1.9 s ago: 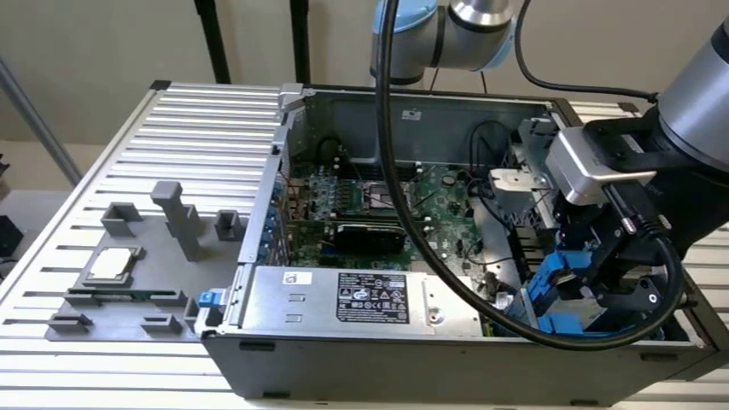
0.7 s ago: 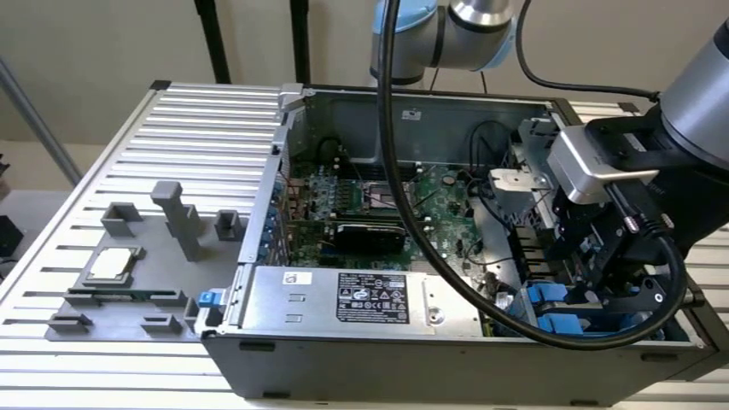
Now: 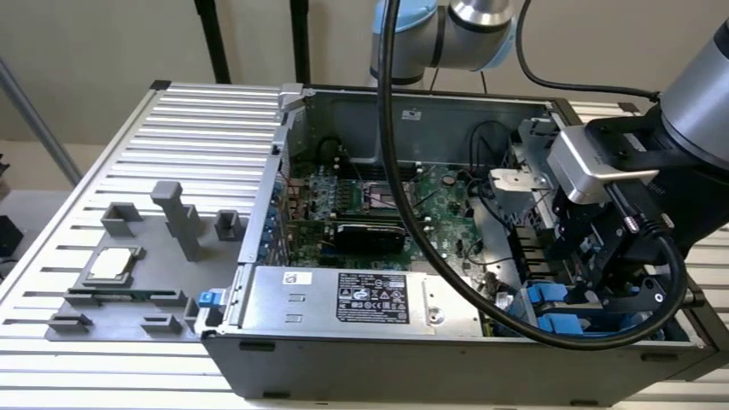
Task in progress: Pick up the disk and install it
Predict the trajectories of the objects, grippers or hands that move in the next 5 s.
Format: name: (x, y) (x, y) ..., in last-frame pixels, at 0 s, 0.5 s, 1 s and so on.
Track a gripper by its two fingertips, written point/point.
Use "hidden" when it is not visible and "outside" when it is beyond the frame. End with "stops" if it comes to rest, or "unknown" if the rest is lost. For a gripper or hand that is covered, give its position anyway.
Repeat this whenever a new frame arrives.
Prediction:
gripper: (582, 241)/(628, 322) (582, 241)/(628, 322) (585, 239)/(632, 320) (620, 271)/(620, 271) (644, 262)/(644, 262) (662, 259)/(662, 259) (666, 258)/(666, 258) (659, 261)/(659, 261) (653, 265)/(653, 265) (645, 267)/(645, 267) (630, 248)/(651, 280)

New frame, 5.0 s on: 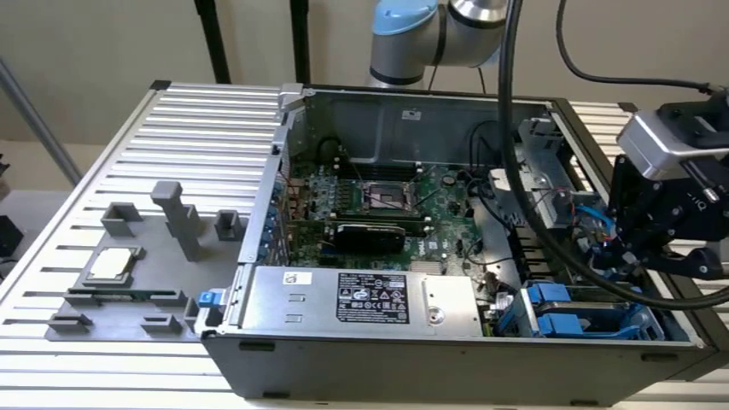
gripper: (630, 248)/(651, 280) (611, 223)/(658, 297) (604, 227)/(651, 301) (613, 241)/(662, 320) (621, 247)/(672, 329) (631, 245)/(681, 327) (633, 242)/(683, 324) (634, 240)/(684, 321) (634, 240)/(685, 321) (634, 241)/(687, 322) (650, 285)/(650, 285)

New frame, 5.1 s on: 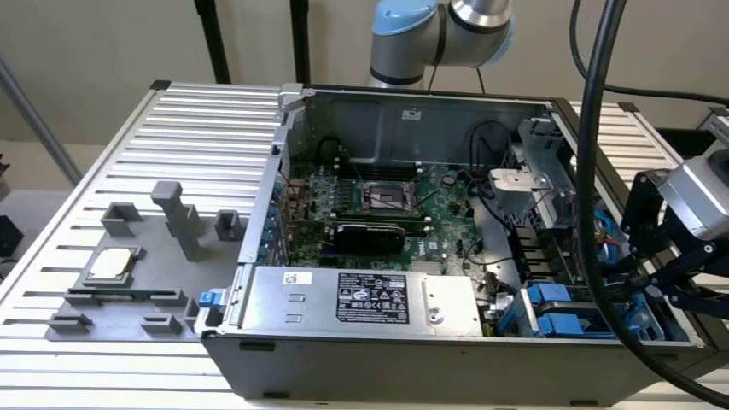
gripper: (651, 285)/(651, 285) (651, 286)/(651, 286) (651, 286)/(651, 286) (645, 285)/(645, 285) (636, 285)/(636, 285) (635, 284)/(635, 284) (635, 285)/(635, 285) (634, 290)/(634, 290) (629, 291)/(629, 291) stops

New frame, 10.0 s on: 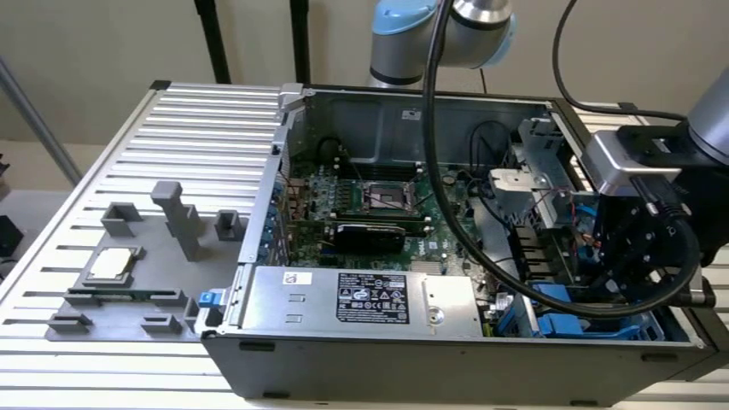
gripper: (622, 294)/(622, 294) (617, 276)/(634, 309) (622, 242)/(665, 319) (628, 236)/(673, 314) (628, 236)/(673, 314) (628, 236)/(673, 314) (628, 236)/(673, 314) (628, 236)/(673, 314) (637, 226)/(685, 305) (635, 221)/(683, 301) (624, 224)/(670, 302)

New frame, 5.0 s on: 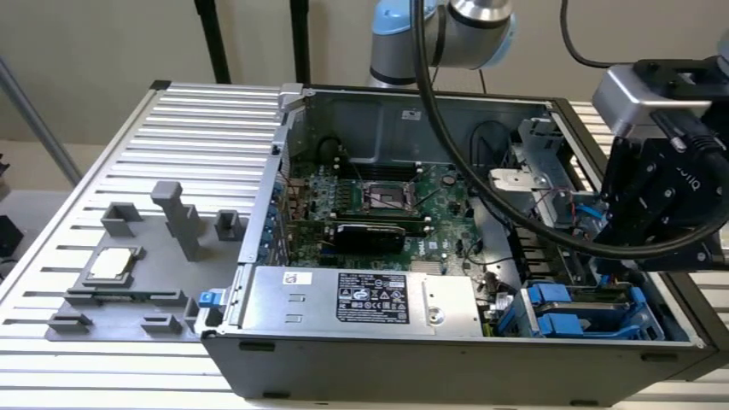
gripper: (624, 224)/(670, 302) (620, 225)/(664, 303) (620, 224)/(664, 300) (619, 225)/(663, 301) (629, 269)/(629, 269) (629, 270)/(629, 270) (622, 271)/(622, 271) (623, 275)/(623, 275) (623, 283)/(623, 283) (620, 286)/(620, 286) (618, 289)/(618, 289)

